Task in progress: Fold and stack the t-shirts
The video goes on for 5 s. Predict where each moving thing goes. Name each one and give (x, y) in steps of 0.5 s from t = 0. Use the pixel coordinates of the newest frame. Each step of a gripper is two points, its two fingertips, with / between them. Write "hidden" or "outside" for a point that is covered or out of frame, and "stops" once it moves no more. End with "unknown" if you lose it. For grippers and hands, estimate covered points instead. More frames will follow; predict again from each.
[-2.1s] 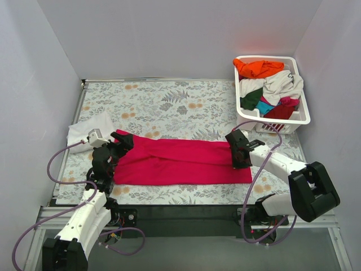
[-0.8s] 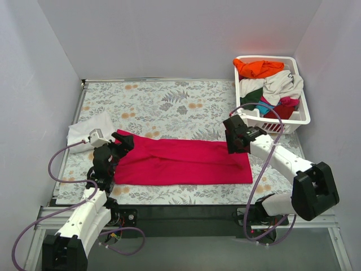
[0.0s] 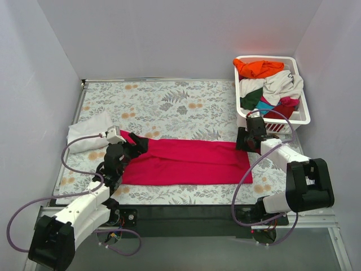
crimson t-shirt: (180, 161) (180, 161) (180, 161) (180, 161) (180, 161) (192, 159) (199, 160) stops
robot's left gripper: (133, 143)/(147, 138) (156, 144)/(171, 143) (189, 152)/(203, 156) (191, 155)/(205, 160) (166, 143)/(182, 143) (174, 149)/(190, 150) (190, 149)/(205, 152) (137, 124)/(155, 119) (126, 139)/(145, 132) stops
robot's right gripper: (237, 147)/(247, 148) (238, 144)/(244, 145) (240, 146)/(245, 147) (235, 149)/(244, 149) (219, 156)/(228, 155) (229, 152)/(241, 154) (235, 154)/(248, 156) (198, 131)/(210, 128) (161, 139)/(169, 134) (160, 143)/(166, 139) (158, 144)/(163, 141)

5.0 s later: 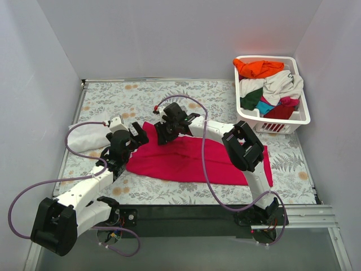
robot's left gripper: (127, 139)/(145, 131) (127, 138)/(145, 131) (127, 138)/(145, 131) (127, 138)/(145, 131) (127, 139)/(145, 132) (128, 139)/(145, 132) (128, 139)/(145, 132) (128, 139)/(145, 132) (128, 140)/(146, 133) (129, 144)/(146, 137) (135, 145)/(153, 140)
robot's right gripper: (158, 144)/(163, 141) (159, 144)/(163, 141) (160, 147)/(161, 146) (159, 154)/(160, 153) (162, 167)/(163, 166) (161, 166)/(166, 161) (158, 159)/(164, 153) (157, 160)/(160, 158) (156, 167)/(157, 166) (157, 177)/(159, 174) (163, 170)/(166, 165)

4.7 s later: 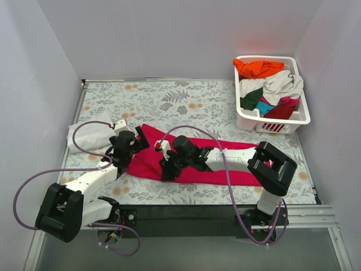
crimson t-shirt: (200, 161) (200, 161) (200, 161) (200, 161) (200, 161) (200, 161) (199, 157) (195, 153) (186, 152) (183, 152) (183, 151)
robot's left gripper: (128, 145)/(146, 138) (144, 143)/(162, 141) (158, 153)/(175, 151) (143, 164)/(160, 158) (141, 161)/(159, 154) (152, 157)/(171, 153) (148, 147)/(166, 141) (150, 128)/(167, 122) (155, 111)/(172, 107) (149, 107)/(166, 102) (146, 127)/(163, 122)
robot's right gripper: (161, 179)/(163, 175) (166, 164)/(170, 159) (182, 156)/(188, 151) (187, 151)/(194, 147) (187, 152)/(193, 147) (193, 148)/(200, 144) (205, 154)/(213, 152) (197, 159)/(204, 157) (188, 166)/(196, 162) (186, 149)/(194, 144) (188, 151)/(196, 146)

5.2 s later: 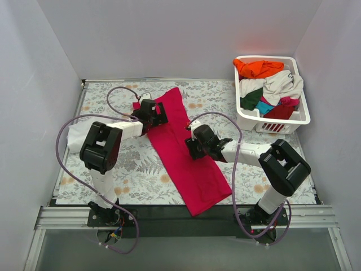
crimson t-shirt: (183, 150) (182, 145) (181, 141) (180, 136) (180, 136) (180, 136) (180, 136) (180, 136) (180, 137) stops
robot's left gripper: (148, 123)/(165, 118) (156, 112)/(172, 108) (160, 104)/(176, 100) (162, 100)/(178, 97) (156, 100)/(173, 97) (154, 136)/(172, 133) (150, 135)/(168, 132) stops
robot's right gripper: (190, 154)/(198, 149) (186, 154)/(194, 150) (186, 148)/(193, 145) (187, 144)/(195, 141) (191, 143)/(199, 139) (178, 178)/(185, 171) (172, 182)/(180, 176) (172, 184)/(179, 178) (176, 180)/(178, 178) (178, 178)/(179, 176) (176, 192)/(180, 185)

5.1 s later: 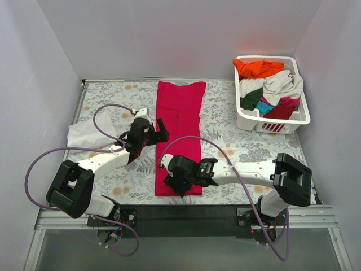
crimson t-shirt: (179, 139) (179, 139) (179, 139) (179, 139) (179, 139) (179, 139) (179, 139) (179, 140) (182, 151) (183, 152) (183, 145)
robot's left gripper: (151, 137)/(168, 133) (145, 146)/(163, 142) (144, 163)/(161, 158) (146, 174)/(163, 168) (149, 187)/(167, 183) (155, 194)/(165, 191) (156, 195)/(161, 194) (161, 196)/(163, 196) (165, 212)/(167, 212) (166, 208)/(168, 208) (165, 186)/(167, 186)
robot's right gripper: (175, 191)/(181, 181) (195, 173)/(206, 166) (193, 182)/(204, 177) (194, 188)/(205, 183) (196, 191)/(207, 186) (195, 192)/(204, 187) (196, 191)/(202, 188) (199, 191)/(200, 190) (206, 206)/(208, 205) (204, 202)/(205, 201) (201, 181)/(203, 180)

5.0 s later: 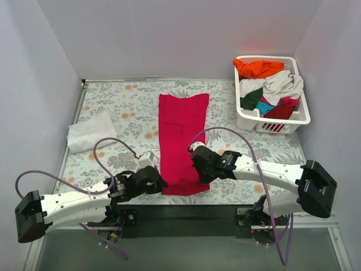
crimson t-shirt: (183, 145) (183, 138) (183, 133) (183, 131) (183, 126) stops
robot's left gripper: (165, 184)/(167, 184) (163, 159)/(165, 158) (163, 141)/(165, 141) (164, 132)/(166, 132) (163, 128)/(165, 127) (150, 112)/(166, 107) (161, 135)/(176, 131) (166, 143)/(182, 140) (160, 140)/(176, 137) (151, 158)/(167, 154) (154, 158)/(168, 155)
robot's right gripper: (202, 179)/(203, 178) (199, 155)/(200, 154) (199, 141)/(201, 140) (198, 133)/(200, 132) (198, 127)/(200, 127) (196, 113)/(207, 109) (190, 128)/(198, 125) (193, 126)/(201, 123) (197, 123)/(206, 121) (202, 152)/(213, 149) (198, 158)/(209, 155)

